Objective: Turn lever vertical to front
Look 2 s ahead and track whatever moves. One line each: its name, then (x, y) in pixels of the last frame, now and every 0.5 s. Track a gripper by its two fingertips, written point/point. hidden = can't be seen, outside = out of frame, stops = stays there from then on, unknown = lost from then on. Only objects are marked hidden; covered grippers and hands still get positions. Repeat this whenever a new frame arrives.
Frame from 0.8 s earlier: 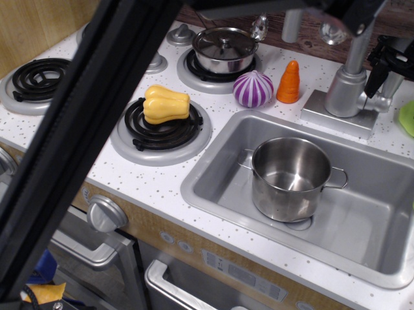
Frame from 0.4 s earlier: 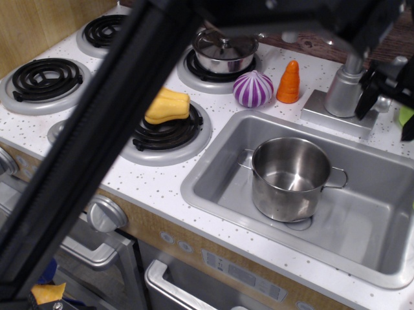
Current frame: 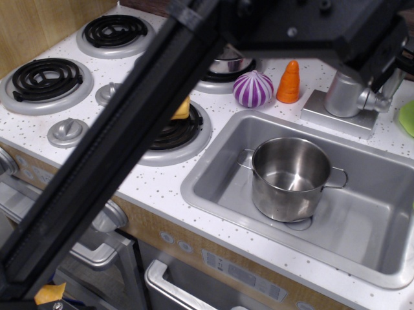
silver faucet lever: (389, 87) (390, 87) (390, 87) (388, 93) (382, 107)
black gripper: (390, 81)/(413, 97) (388, 66)/(413, 81) (386, 61)/(413, 72) (379, 81)/(405, 90) (367, 112)/(392, 120)

